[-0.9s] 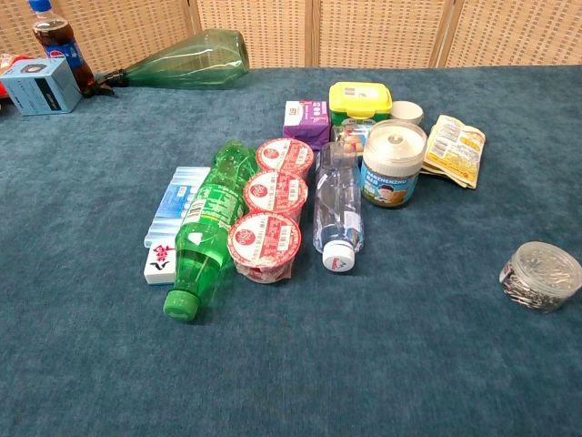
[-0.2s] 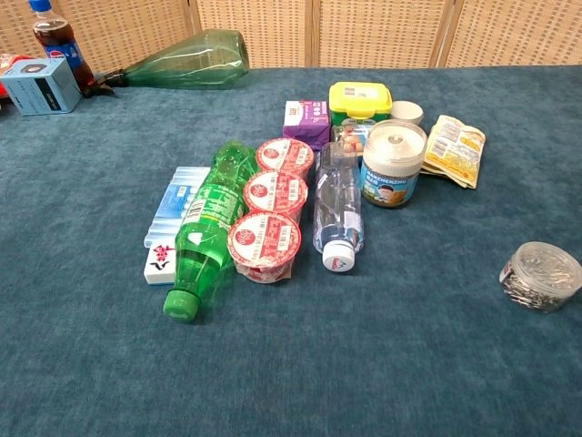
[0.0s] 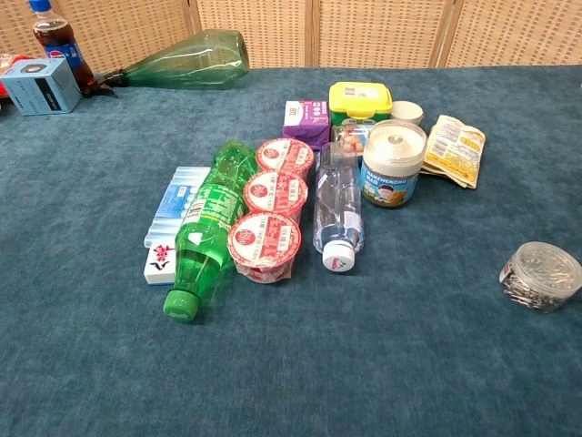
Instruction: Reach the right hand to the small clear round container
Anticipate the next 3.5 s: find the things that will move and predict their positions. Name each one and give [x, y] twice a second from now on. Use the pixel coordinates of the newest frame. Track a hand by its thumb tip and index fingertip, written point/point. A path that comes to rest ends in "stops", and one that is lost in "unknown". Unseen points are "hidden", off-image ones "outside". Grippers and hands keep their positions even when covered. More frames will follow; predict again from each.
small clear round container: [541, 277] [541, 277] [541, 277] [541, 277] [541, 277] [542, 278] [548, 257] [531, 178]
right robot hand: outside [580, 239]/[553, 125] [580, 271]/[529, 156] [578, 302]/[498, 187] [557, 310]/[479, 198] [549, 313]/[482, 218] [547, 283]/[513, 221] [526, 198]/[511, 150]

